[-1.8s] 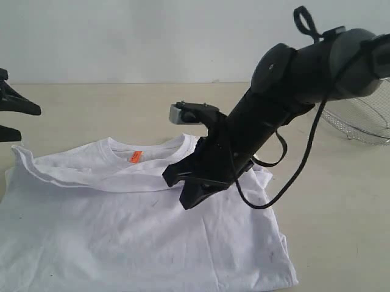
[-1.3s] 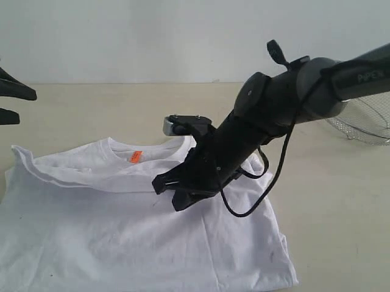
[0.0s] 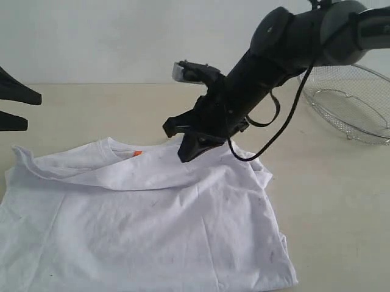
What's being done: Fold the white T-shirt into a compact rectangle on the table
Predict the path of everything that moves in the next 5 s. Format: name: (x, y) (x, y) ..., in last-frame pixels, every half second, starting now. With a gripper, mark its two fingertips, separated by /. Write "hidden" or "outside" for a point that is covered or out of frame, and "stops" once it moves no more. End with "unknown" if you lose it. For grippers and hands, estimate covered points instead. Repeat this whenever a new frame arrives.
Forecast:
robot's right gripper: (215, 133)/(215, 133) (201, 150)/(201, 150) (207, 146)/(207, 146) (221, 137)/(221, 137) (242, 129)/(242, 129) (256, 105)/(260, 106) (255, 126)/(272, 129) (257, 134)/(267, 136) (262, 134)/(262, 134) (262, 126)/(262, 126) (265, 119)/(265, 119)

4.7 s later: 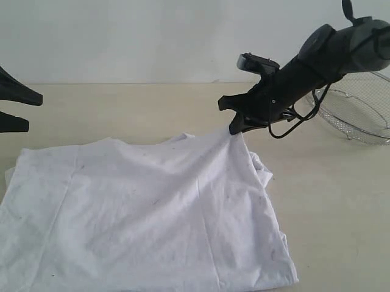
robot's left gripper: (33, 127)/(47, 102) (33, 127)/(47, 102) (31, 124)/(42, 104) (19, 83)/(20, 81) (14, 107)/(15, 104) (9, 86)/(10, 84) (12, 111)/(13, 109) (11, 117)/(13, 116) (7, 124)/(11, 120) outside/(19, 134) outside/(19, 136)
robot's right gripper: (262, 120)/(262, 120) (265, 119)/(270, 120) (278, 127)/(302, 130) (301, 97)/(302, 97) (303, 131)/(304, 131) (321, 161)/(322, 162) (308, 176)/(333, 181) (281, 200)/(309, 206) (279, 207)/(307, 211) (283, 206)/(310, 212) (295, 173)/(310, 189)

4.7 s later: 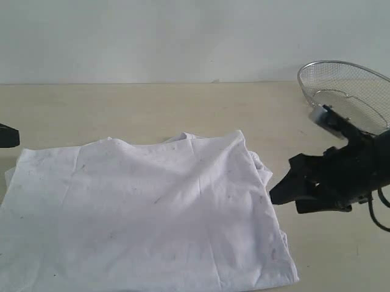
white T-shirt: (143, 216) (143, 216) (143, 216) (143, 216) (143, 216) (143, 216) (143, 216) (143, 216) (145, 216) (149, 216) (173, 215)
robot's right gripper: (294, 182)/(317, 194) (294, 175)/(309, 190) (303, 189)/(321, 203) (292, 191)/(310, 203) (296, 194)/(316, 206) (299, 196)/(320, 209) (288, 195)/(306, 211) (271, 205)/(280, 211) (283, 203)/(283, 203) (289, 194)/(289, 194) (326, 191)/(326, 191)

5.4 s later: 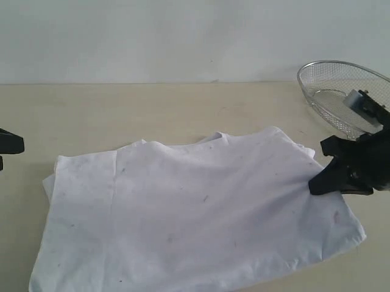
white T-shirt: (190, 214) (175, 215) (159, 216) (146, 218) (134, 219) (128, 221) (123, 222) (118, 224) (114, 226) (113, 225) (111, 225)
robot's right gripper: (338, 176)/(338, 176) (300, 173)/(300, 173) (257, 173)/(257, 173) (231, 167)/(231, 167) (193, 154)/(193, 154) (161, 166)/(161, 166) (129, 180)/(129, 180) (122, 174)/(122, 174) (101, 180)/(101, 180) (95, 196)/(95, 196) (89, 181)/(89, 181)

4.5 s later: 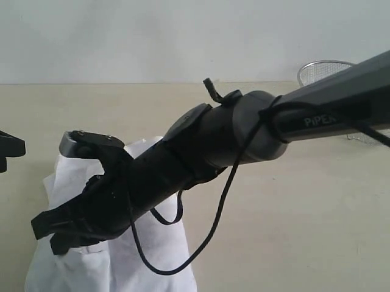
robot's left gripper: (6, 163)/(26, 147) (6, 163)/(26, 147) (8, 164)/(27, 148) (9, 165)/(28, 149) (12, 167)/(31, 155) (49, 165)/(71, 160) (71, 188)/(93, 192) (68, 181)/(98, 191) (82, 194)/(111, 209) (83, 181)/(98, 190) (88, 179)/(90, 180)
robot's right gripper: (95, 196)/(95, 196) (89, 181)/(89, 181) (63, 191)/(103, 188) (49, 174)/(83, 171) (118, 115)/(119, 115) (221, 115)/(221, 115) (225, 113)/(226, 113) stops

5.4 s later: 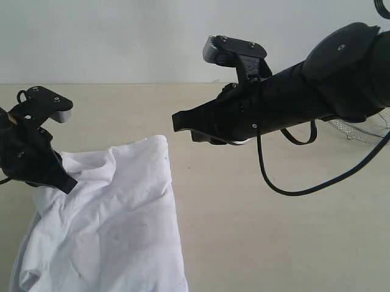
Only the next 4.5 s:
robot's left gripper: (66, 179)/(68, 180) (43, 181)/(45, 182) (25, 181)/(28, 182) (16, 173)/(19, 174) (22, 161)/(25, 162) (57, 209)/(59, 209) (12, 288)/(14, 290) (5, 282)/(8, 283) (58, 274)/(60, 275) outside
robot's right gripper: (227, 112)/(227, 112) (227, 112)/(227, 112) (226, 113)/(226, 113) (226, 113)/(226, 113) (226, 113)/(226, 113) (237, 118)/(237, 118) (235, 124)/(235, 124) (231, 131)/(231, 131) (223, 152)/(223, 152) (223, 153)/(223, 153)

